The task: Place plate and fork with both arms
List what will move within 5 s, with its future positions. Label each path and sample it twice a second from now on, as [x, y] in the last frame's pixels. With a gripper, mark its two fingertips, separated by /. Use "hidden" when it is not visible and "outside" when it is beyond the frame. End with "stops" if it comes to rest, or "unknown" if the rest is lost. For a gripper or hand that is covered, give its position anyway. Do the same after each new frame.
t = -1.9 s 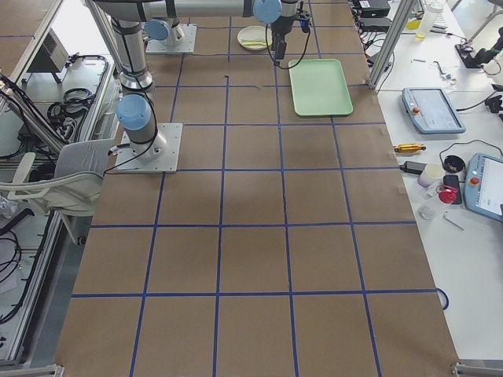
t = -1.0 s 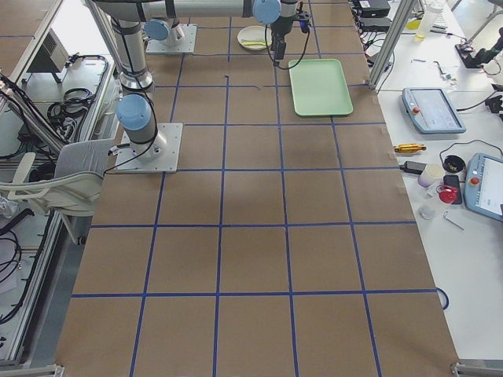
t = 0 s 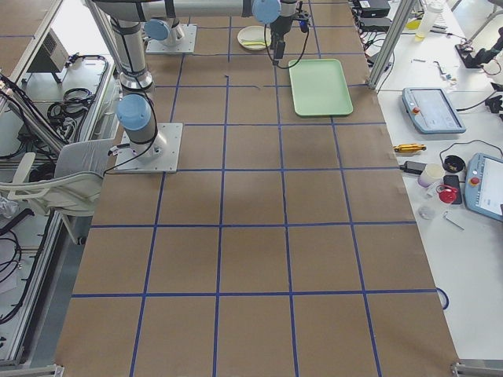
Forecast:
white round plate: [255, 38] [255, 38] [255, 38] [255, 38] [255, 38] [255, 38] [255, 38] hidden hidden hidden [319, 57]
yellow plastic fork: [255, 43] [255, 43] [255, 43] [255, 43] [255, 43] [255, 43] [255, 43] hidden hidden hidden [320, 64]
pale green spoon: [254, 39] [254, 39] [254, 39] [254, 39] [254, 39] [254, 39] [254, 39] hidden hidden hidden [318, 58]
left gripper: [276, 65]/[276, 60] [276, 65]/[276, 61] [277, 66]/[277, 61] [276, 69]/[276, 64] [274, 72]/[274, 67] [273, 75]/[273, 70] stops

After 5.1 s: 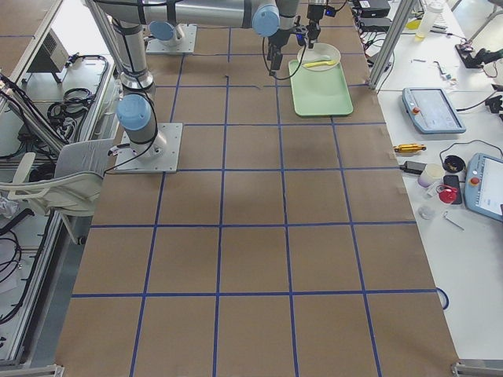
white round plate: [319, 57] [318, 68] [317, 79] stops
yellow plastic fork: [320, 64] [318, 75] [317, 86] stops
pale green spoon: [318, 58] [317, 69] [315, 80] stops
left gripper: [273, 76]/[273, 71] [274, 76]/[274, 71] [275, 76]/[275, 71] [291, 76]/[291, 71] [310, 75]/[310, 71] [314, 80]/[314, 75] [315, 85]/[315, 80] [317, 90]/[317, 86] [316, 91]/[316, 87] [315, 91]/[315, 87] [316, 85]/[316, 81]
right gripper: [311, 48]/[311, 44] [311, 58]/[311, 54] [311, 69]/[311, 64] outside outside outside outside [282, 9]/[282, 6] stops

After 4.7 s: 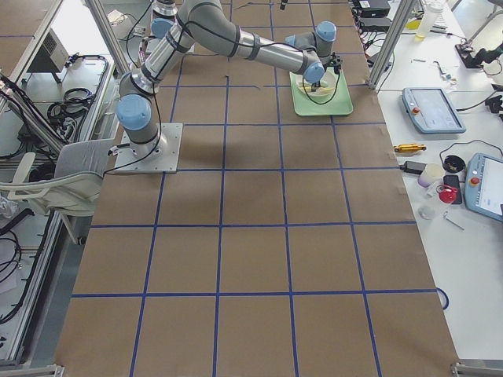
left gripper: [314, 91]/[314, 87] [317, 81]/[317, 77] [317, 83]/[317, 78] [315, 91]/[315, 86] stops

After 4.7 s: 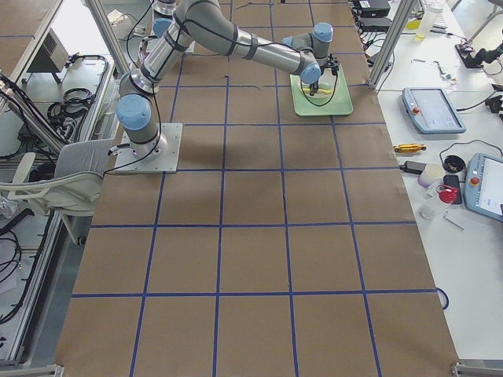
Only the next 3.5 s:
yellow plastic fork: [317, 90] [321, 89] [326, 87] [327, 91] [324, 99] [321, 107] stops
left gripper: [312, 95]/[312, 90] [316, 93]/[316, 89] [320, 92]/[320, 88] [321, 94]/[321, 90] [320, 99]/[320, 95] [319, 105]/[319, 99] [306, 91]/[306, 85] [289, 70]/[289, 65]

